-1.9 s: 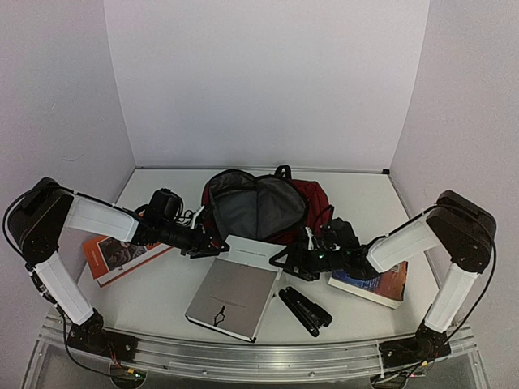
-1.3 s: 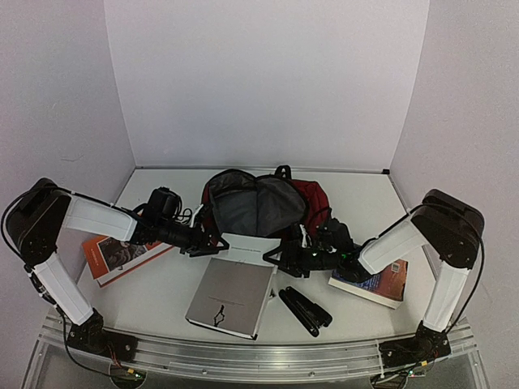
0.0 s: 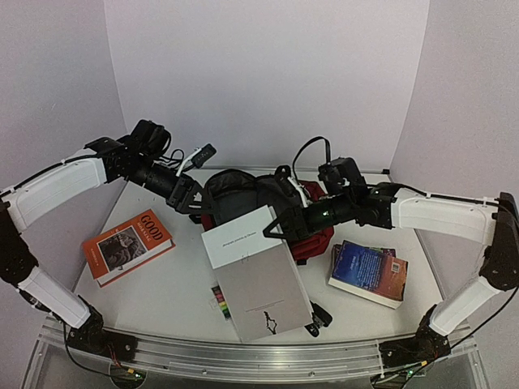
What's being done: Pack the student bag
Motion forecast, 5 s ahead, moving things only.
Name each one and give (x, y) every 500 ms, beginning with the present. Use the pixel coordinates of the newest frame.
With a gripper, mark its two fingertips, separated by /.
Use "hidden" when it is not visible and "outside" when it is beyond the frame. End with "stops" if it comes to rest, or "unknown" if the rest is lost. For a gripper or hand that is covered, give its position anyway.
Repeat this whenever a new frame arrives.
grey and white hardcover book: (255, 275) (256, 279) (257, 283) (258, 287) (258, 291) (256, 295) (248, 264) (227, 221) (210, 207) (201, 207) (201, 203)
robot's left gripper: (211, 203)/(219, 210) (238, 224)/(240, 231) (239, 236)/(242, 243) (241, 241)/(241, 245) (238, 250)/(238, 251) (235, 256)/(235, 257) (215, 236)/(217, 234) (189, 194)/(191, 191) (170, 192)/(171, 189) (165, 196)/(167, 193) (165, 194)/(167, 191)
robot's right gripper: (266, 233)/(272, 231) (266, 236)/(271, 234) (266, 242)/(270, 239) (264, 244)/(267, 242) (261, 249)/(265, 246) (260, 241)/(273, 235) (277, 211)/(305, 209) (288, 200)/(319, 200) (289, 208)/(314, 209) (296, 209)/(296, 209) (291, 172)/(291, 172)

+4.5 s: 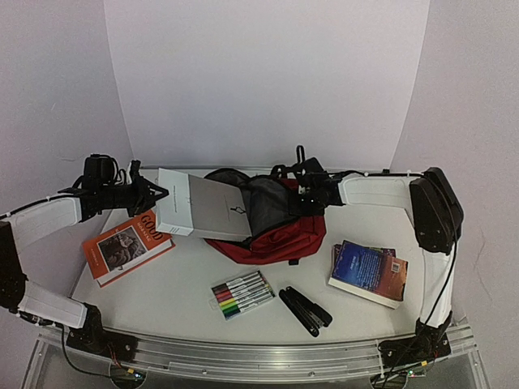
grey and white hardcover book: (201, 207) (201, 203) (210, 197) (229, 206) (247, 203) (268, 205) (274, 214) (276, 216) (278, 217) (280, 218) (282, 219)
red backpack: (263, 216) (274, 218) (275, 216) (273, 215) (273, 213) (272, 213) (272, 214) (272, 216) (272, 217) stops
robot's left gripper: (165, 196)/(167, 193) (165, 194)/(167, 191) (174, 189)/(175, 186) (195, 200)/(196, 197) (212, 196)/(213, 193) (237, 200)/(238, 198) (240, 215)/(248, 206) (220, 221)/(238, 212) (225, 225)/(239, 219) (250, 220)/(259, 216) (238, 219)/(251, 212)
robot's right gripper: (296, 209)/(296, 209) (291, 172)/(291, 172) (279, 163)/(279, 163) (276, 154)/(276, 154) (275, 151)/(275, 151) (274, 152)/(274, 152) (273, 152)/(273, 152) (275, 163)/(275, 163) (275, 163)/(275, 163) (275, 163)/(275, 163) (288, 179)/(288, 179)

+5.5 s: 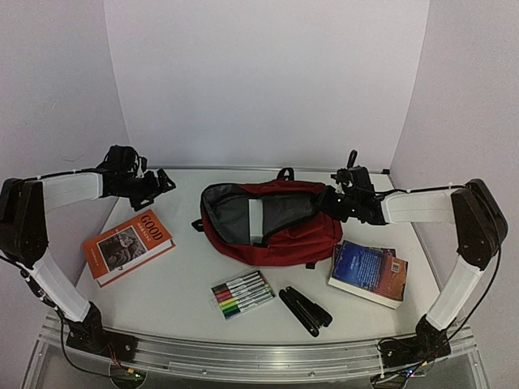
orange Good Morning book: (128, 247) (129, 247) (131, 246) (132, 246) (141, 241) (144, 238) (148, 235) (148, 235) (151, 237) (155, 240) (158, 243)
robot's left gripper: (154, 201)/(175, 187) (105, 221)/(127, 204) (84, 245)/(101, 220) (89, 264)/(99, 241) (103, 264)/(109, 249) (107, 260)/(110, 253) (112, 249)/(112, 249) (108, 236)/(114, 222) (104, 219)/(116, 207) (114, 230)/(129, 219) (133, 245)/(145, 232)
robot's right gripper: (314, 200)/(323, 205) (308, 182)/(329, 196) (310, 178)/(330, 191) (310, 180)/(330, 192) (310, 179)/(330, 192) (312, 175)/(332, 188) (312, 175)/(332, 188) (312, 176)/(332, 189) (312, 176)/(332, 189) (313, 175)/(333, 189) (309, 177)/(329, 190)

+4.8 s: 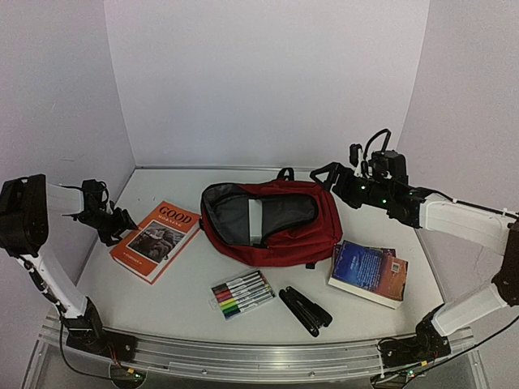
orange Good Morning book: (157, 241) (160, 246) (163, 251) (165, 254) (165, 254) (166, 251) (168, 245) (185, 268) (191, 277) stops
robot's left gripper: (123, 240)/(137, 228) (132, 243)/(144, 229) (134, 251)/(147, 234) (136, 256)/(148, 240) (136, 255)/(148, 239) (136, 255)/(148, 238) (116, 229)/(132, 211) (125, 210)/(138, 195) (136, 242)/(152, 226) (141, 255)/(158, 239) (148, 259)/(164, 245)
robot's right gripper: (313, 175)/(333, 189) (272, 192)/(292, 201) (194, 248)/(207, 253) (185, 257)/(192, 261) (186, 262)/(191, 265) (187, 264)/(187, 264) (192, 257)/(192, 257) (207, 244)/(207, 244) (243, 270)/(258, 270) (234, 270)/(251, 279) (231, 280)/(248, 290)

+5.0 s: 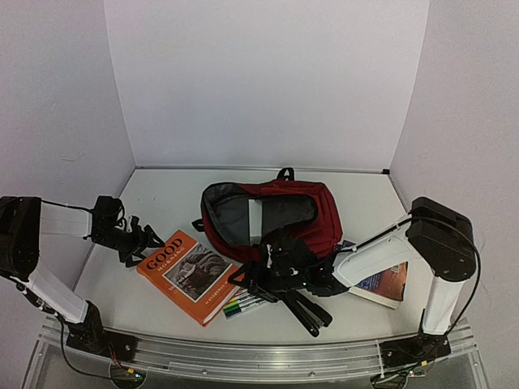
orange Good Morning book: (191, 277) (199, 276) (205, 278) (207, 282) (207, 286) (207, 290) (211, 267) (224, 251) (242, 258) (247, 261) (248, 258)
pack of coloured markers: (242, 294) (242, 294) (242, 297) (242, 303) (242, 309) (241, 315) stops
robot's left gripper: (148, 259)/(164, 244) (156, 259)/(171, 248) (163, 261)/(171, 255) (166, 261)/(172, 256) (167, 263)/(173, 257) (168, 262)/(174, 256) (173, 259)/(179, 253) (189, 265)/(196, 257) (199, 267)/(207, 258) stops
robot's right gripper: (231, 279)/(248, 290) (231, 276)/(247, 289) (240, 272)/(253, 288) (243, 279)/(255, 297) (237, 300)/(248, 314) (246, 304)/(252, 309) (252, 276)/(261, 280) (246, 205)/(257, 210) (265, 230)/(289, 237) (271, 242)/(297, 252) (277, 246)/(301, 256)

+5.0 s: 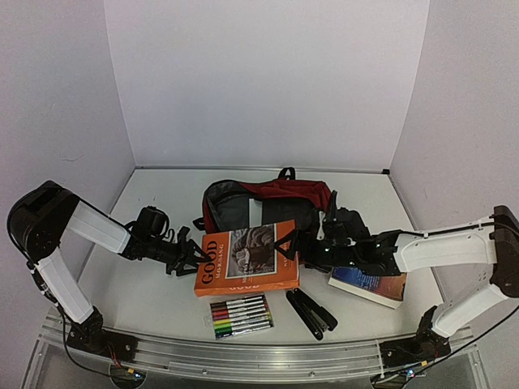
orange Good Morning book: (248, 259) (246, 253) (244, 236) (239, 206) (237, 204) (236, 208) (215, 204) (208, 207) (207, 207) (208, 207) (212, 205)
robot's left gripper: (202, 268)/(210, 260) (202, 266)/(211, 256) (188, 237)/(201, 220) (189, 227)/(199, 209) (194, 215)/(195, 204) (193, 211)/(193, 206) (176, 206)/(177, 201) (172, 209)/(173, 203) (170, 209)/(171, 204) (170, 210)/(171, 205) (174, 208)/(176, 202)
robot's right gripper: (277, 246)/(301, 256) (271, 256)/(280, 261) (276, 233)/(280, 237) (277, 207)/(278, 212) (278, 203)/(278, 208) (276, 207)/(278, 220) (289, 208)/(305, 223) (308, 200)/(328, 207) (308, 199)/(321, 201) (306, 207)/(311, 207) (307, 168)/(307, 168)

